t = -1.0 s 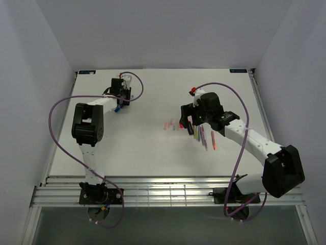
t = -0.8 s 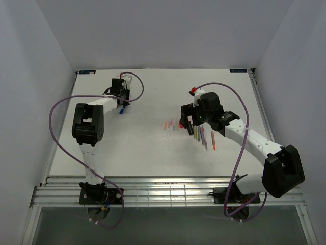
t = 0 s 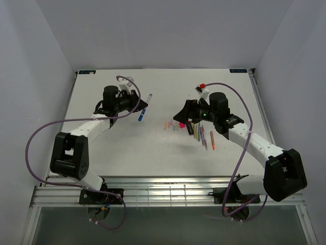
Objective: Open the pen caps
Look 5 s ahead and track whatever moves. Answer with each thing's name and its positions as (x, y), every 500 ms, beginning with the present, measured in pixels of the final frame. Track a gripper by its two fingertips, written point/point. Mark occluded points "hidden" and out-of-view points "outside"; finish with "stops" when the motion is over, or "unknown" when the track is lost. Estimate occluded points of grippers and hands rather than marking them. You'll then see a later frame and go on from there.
white and blue marker pen: (146, 106) (160, 123) (163, 126) (164, 128) (166, 128) (168, 127) (169, 126) (169, 126) (169, 126) (169, 127) (173, 124)
blue pen cap: (141, 118) (153, 136) (156, 139) (157, 141) (160, 141) (162, 141) (163, 139) (163, 139) (163, 138) (164, 140) (165, 143)
robot's left gripper: (146, 104)/(148, 105) (160, 121)/(161, 122) (163, 124)/(164, 124) (165, 127)/(165, 127) (160, 129)/(162, 131) (162, 137)/(165, 140) (162, 138)/(164, 140) (164, 141)/(166, 142) (164, 140)/(167, 142) (165, 140)/(167, 141) (168, 141)/(169, 142)
robot's right gripper: (174, 117)/(184, 115) (170, 120)/(176, 119) (166, 120)/(170, 120) (163, 121)/(164, 121) (166, 120)/(167, 119) (167, 120)/(168, 120) (168, 119)/(169, 119) (168, 118)/(169, 118) (167, 118)/(168, 118) (167, 120)/(168, 120) (171, 119)/(171, 119)

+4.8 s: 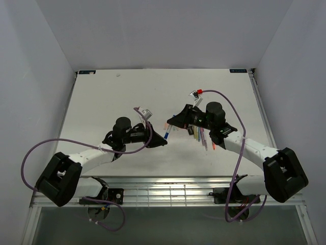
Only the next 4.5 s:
white and blue marker pen: (170, 128) (179, 116) (188, 99) (204, 111) (218, 134) (218, 140) (217, 141) (215, 141) stops
blue pen cap: (165, 142) (166, 145) hidden hidden hidden hidden hidden hidden hidden (157, 125)
robot's left gripper: (167, 141)/(168, 142) (169, 136)/(169, 137) (167, 142)/(168, 144) (161, 120)/(163, 120) (156, 125)/(158, 125) (157, 124)/(159, 123) (156, 123)/(160, 123) (154, 123)/(159, 123) (153, 123)/(159, 122) (147, 118)/(161, 116)
robot's right gripper: (168, 120)/(169, 120) (177, 115)/(178, 114) (187, 94)/(187, 94) (206, 113)/(208, 114) (217, 127)/(220, 128) (217, 133)/(219, 133) (213, 133)/(219, 133) (211, 131)/(220, 131) (211, 126)/(225, 127) (206, 135)/(222, 135)

